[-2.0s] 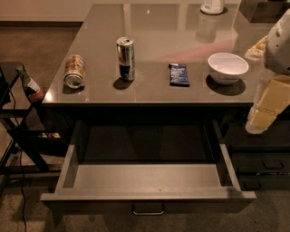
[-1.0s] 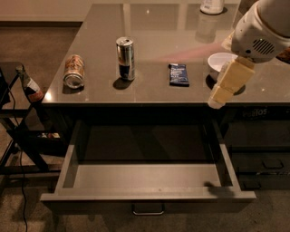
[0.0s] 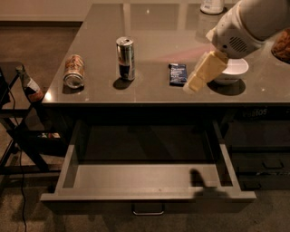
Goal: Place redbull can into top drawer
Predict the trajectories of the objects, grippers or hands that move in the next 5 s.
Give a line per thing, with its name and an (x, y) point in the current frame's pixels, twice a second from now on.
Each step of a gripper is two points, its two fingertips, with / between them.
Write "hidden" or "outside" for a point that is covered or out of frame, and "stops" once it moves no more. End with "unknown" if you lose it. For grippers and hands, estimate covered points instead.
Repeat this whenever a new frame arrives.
robot gripper: (188, 90)/(208, 36) (172, 82)/(195, 31) (166, 80)/(188, 31) (150, 76)/(172, 33) (143, 77)/(165, 35) (137, 79)/(159, 39) (129, 80)/(150, 42) (123, 81)/(143, 45) (117, 81)/(136, 45) (113, 80)/(130, 46) (113, 77)/(128, 48)

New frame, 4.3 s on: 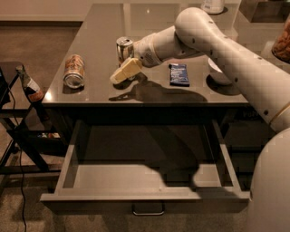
Red Bull can: (126, 59) (126, 59) (125, 59) (124, 59) (123, 60) (127, 64) (132, 73) (137, 85) (145, 91) (146, 103) (146, 117)
robot gripper: (113, 81)/(131, 46) (113, 78)/(129, 48) (115, 73)/(125, 51) (116, 69)/(121, 54) (115, 69)/(121, 55) (119, 74)/(124, 58) (123, 83)/(129, 67) (127, 96)/(133, 78) (133, 101)/(140, 83) (133, 112)/(141, 95) (134, 125)/(142, 110)

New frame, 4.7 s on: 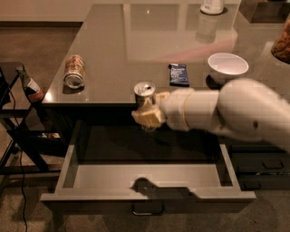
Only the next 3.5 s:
Red Bull can: (146, 106) (146, 122) (146, 138) (144, 149) (139, 150) (135, 152) (136, 151) (138, 151)
gray drawer with metal handle: (148, 167) (148, 167) (148, 167) (148, 167) (148, 168) (148, 170) (148, 172) (148, 173)
robot gripper: (134, 115)/(142, 98) (134, 130)/(142, 115) (134, 145)/(142, 133) (133, 155)/(141, 144) (128, 154)/(137, 144) (125, 155)/(133, 145) (126, 155)/(134, 145) (127, 156)/(138, 145)

